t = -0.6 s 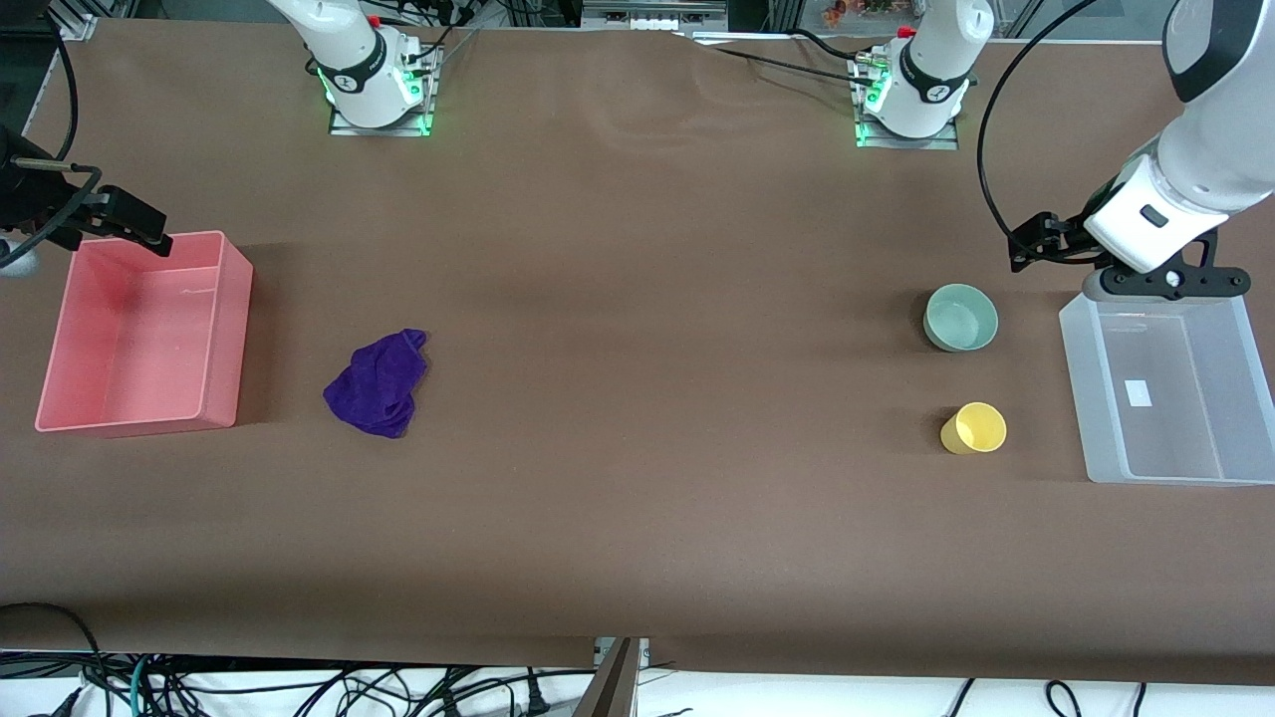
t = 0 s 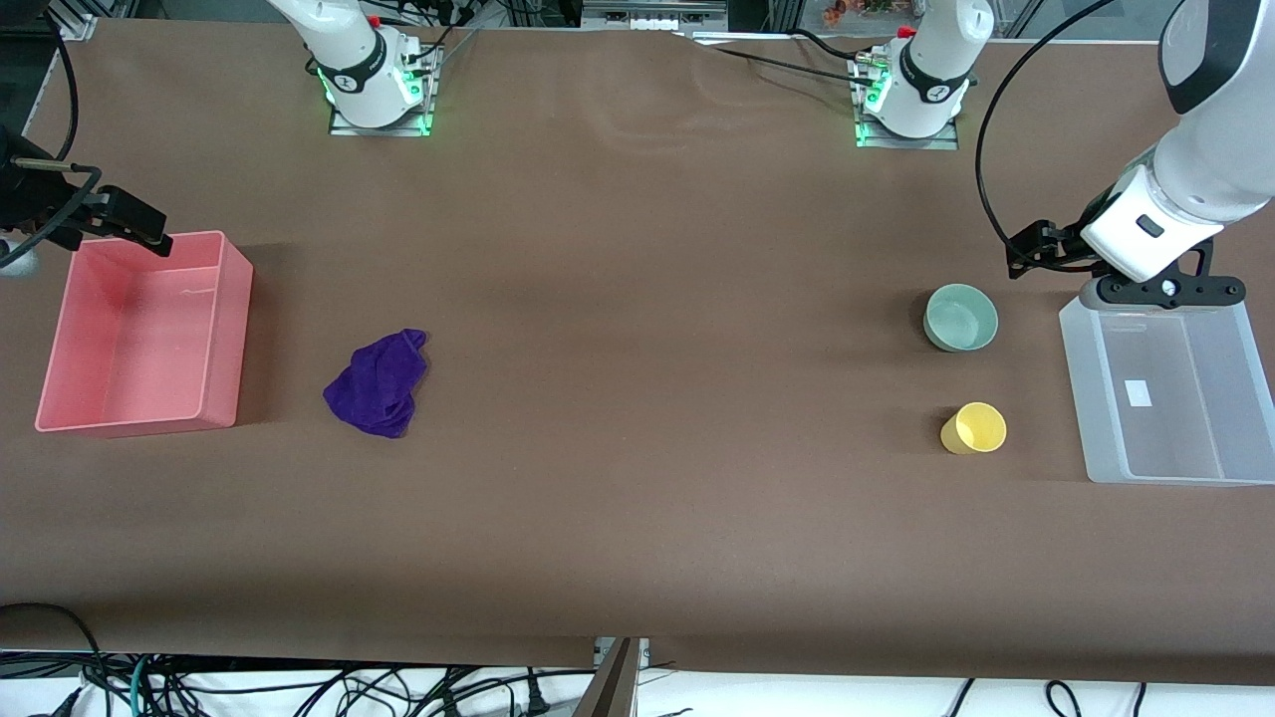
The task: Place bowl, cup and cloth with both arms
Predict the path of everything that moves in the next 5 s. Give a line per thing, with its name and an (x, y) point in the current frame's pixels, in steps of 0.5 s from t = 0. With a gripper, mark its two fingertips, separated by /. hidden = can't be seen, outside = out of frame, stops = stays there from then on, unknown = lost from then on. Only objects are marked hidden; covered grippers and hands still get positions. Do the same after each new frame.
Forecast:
purple cloth: (379, 382) (379, 382) (379, 382) (379, 382) (379, 382) (382, 382) (389, 382) (394, 382) (384, 382) (314, 371) (137, 289)
robot's left gripper: (1013, 270)/(1088, 272) (1016, 270)/(1091, 272) (1016, 270)/(1091, 272) (1010, 262)/(1082, 264) (997, 270)/(1056, 282) (963, 299)/(1006, 313) (973, 320)/(979, 321) (971, 321)/(980, 324) (970, 320)/(998, 329) (977, 320)/(1025, 335) (981, 324)/(1022, 339)
robot's right gripper: (81, 243)/(164, 248) (81, 243)/(164, 248) (81, 243)/(164, 248) (100, 259)/(180, 264) (202, 334)/(266, 337) (291, 403)/(344, 404) (346, 417)/(396, 419) (365, 418)/(392, 419) (368, 414)/(374, 414) (278, 384)/(284, 383) (83, 295)/(90, 293)

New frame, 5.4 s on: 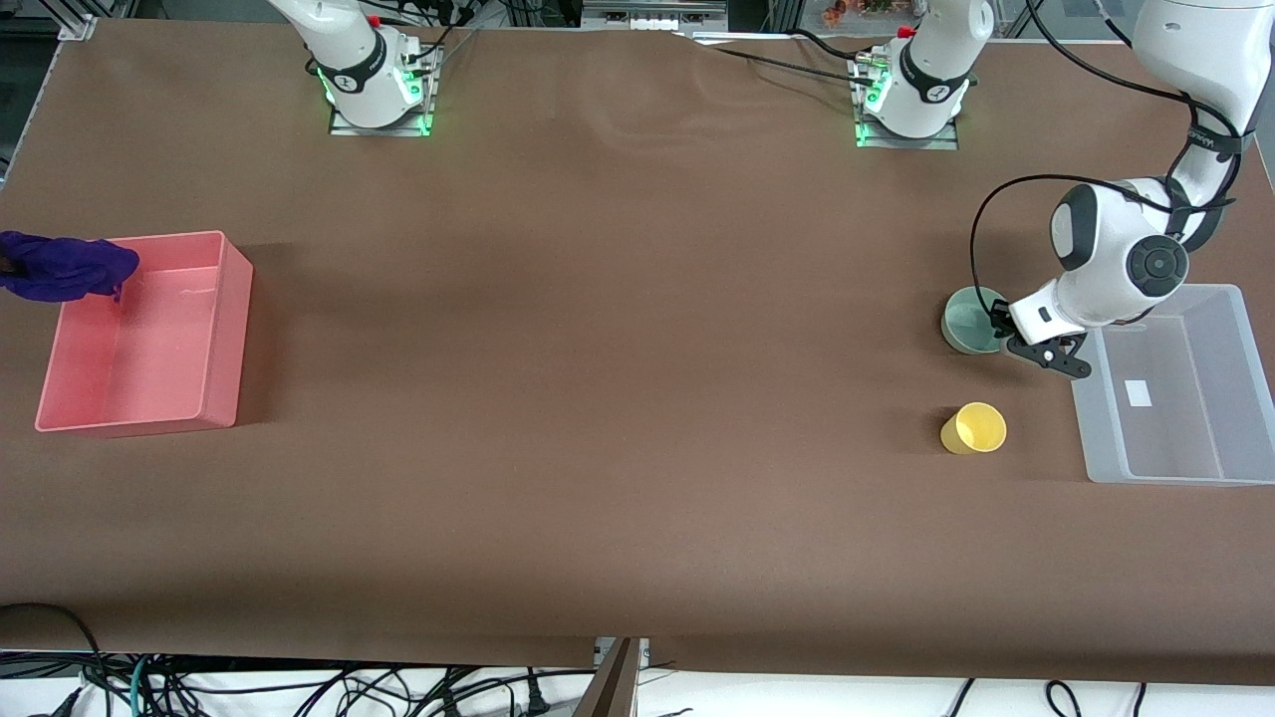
purple cloth: (62, 265) (106, 271) (125, 277) (144, 311) (169, 334) stops
green bowl: (976, 321) (1018, 317) (1151, 323) (1140, 357) (1141, 358) (1142, 358) hidden hidden hidden (1142, 358) (1142, 358)
yellow cup: (974, 428) (974, 428) (974, 428) (974, 428) (974, 428) (974, 428) (972, 428) (1025, 407) (1097, 379) (1165, 353) (1160, 358)
robot's left gripper: (996, 332)/(1010, 338) (1045, 330)/(1047, 330) (1192, 339)/(1194, 340) (1156, 375)/(1165, 379) (1169, 370)/(1216, 397) (993, 421)/(1045, 434) (972, 428)/(1011, 436) (988, 430)/(994, 432) (1053, 400)/(1055, 400) (1194, 358)/(1197, 359) (1186, 358)/(1200, 364)
robot's right gripper: (17, 272)/(25, 270) (69, 279)/(76, 278) (93, 284)/(99, 283) (71, 298)/(97, 294) (34, 310)/(107, 284) outside/(72, 271) (54, 277)/(141, 264) (44, 255)/(133, 249) (61, 243)/(144, 246) stops

